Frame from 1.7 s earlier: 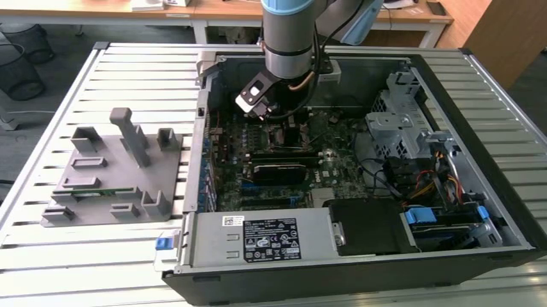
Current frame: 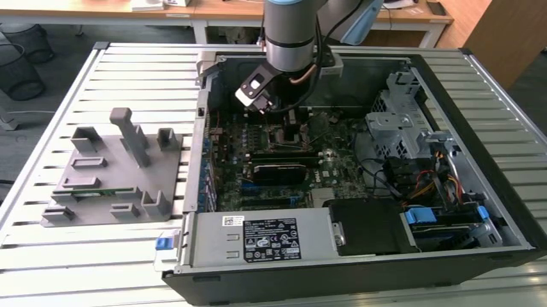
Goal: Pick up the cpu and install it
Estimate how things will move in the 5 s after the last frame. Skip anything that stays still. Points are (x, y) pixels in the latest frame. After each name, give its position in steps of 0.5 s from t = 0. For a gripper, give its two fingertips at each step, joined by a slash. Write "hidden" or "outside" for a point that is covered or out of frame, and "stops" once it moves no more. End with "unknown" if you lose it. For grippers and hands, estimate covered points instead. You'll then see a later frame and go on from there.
gripper: (288, 144)/(287, 132) (288, 139)/(287, 134) (288, 136)/(288, 135) (288, 134)/(288, 134) (288, 134)/(288, 134) (288, 133)/(288, 133) stops

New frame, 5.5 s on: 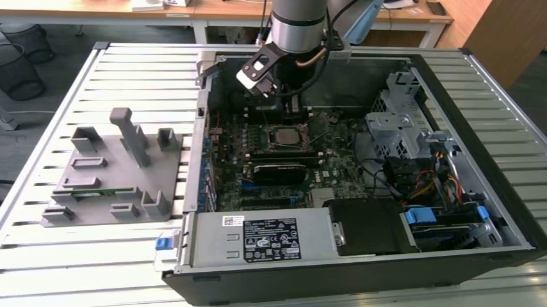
gripper: (287, 128)/(287, 127) (287, 125)/(287, 125) (288, 122)/(287, 122) (288, 118)/(288, 118) (288, 118)/(288, 118) (289, 121)/(289, 120) (293, 121)/(293, 121) (298, 121)/(298, 120) (302, 121)/(302, 120) (306, 120)/(306, 120) (308, 118)/(308, 117)

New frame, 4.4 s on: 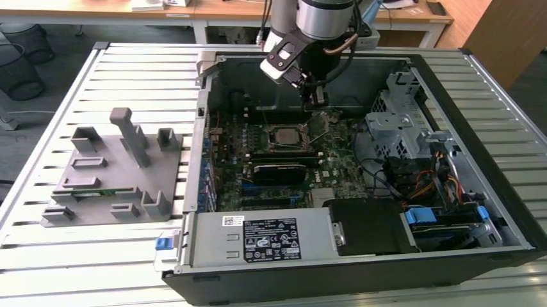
gripper: (306, 120)/(306, 120) (307, 118)/(307, 118) (309, 118)/(309, 117) (311, 118)/(311, 117) (313, 118)/(313, 118) (315, 118)/(315, 118) (317, 118)/(317, 118) (320, 118)/(320, 118) (322, 118)/(321, 118) stops

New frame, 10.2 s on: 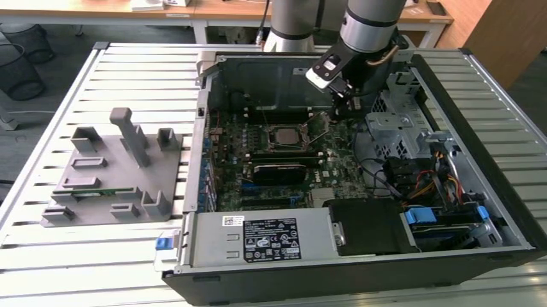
metal CPU socket load plate: (319, 127) (319, 127) (319, 127) (318, 127) (317, 127) (315, 126) (313, 126) (312, 125) (310, 124) stops
gripper: (335, 122)/(335, 122) (334, 124)/(334, 123) (334, 124)/(334, 124) (333, 124)/(333, 124) (331, 123)/(331, 123) (327, 123)/(327, 123) (325, 123)/(325, 123) (323, 123)/(323, 123) (322, 123)/(322, 123) (319, 124)/(319, 124) (316, 124)/(316, 124)

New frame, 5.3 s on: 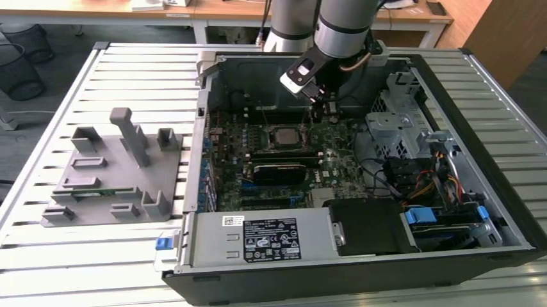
metal CPU socket load plate: (305, 123) (303, 123) (302, 123) (300, 123) (298, 123) (295, 123) (293, 124) (292, 125) (290, 126) stops
gripper: (315, 125)/(315, 124) (312, 125)/(312, 125) (311, 126)/(310, 125) (308, 126)/(308, 126) (305, 127)/(305, 127) (300, 128)/(300, 127) (297, 128)/(297, 128) (295, 128)/(295, 128) (291, 129)/(291, 129) (286, 130)/(286, 129) (282, 130)/(282, 130)

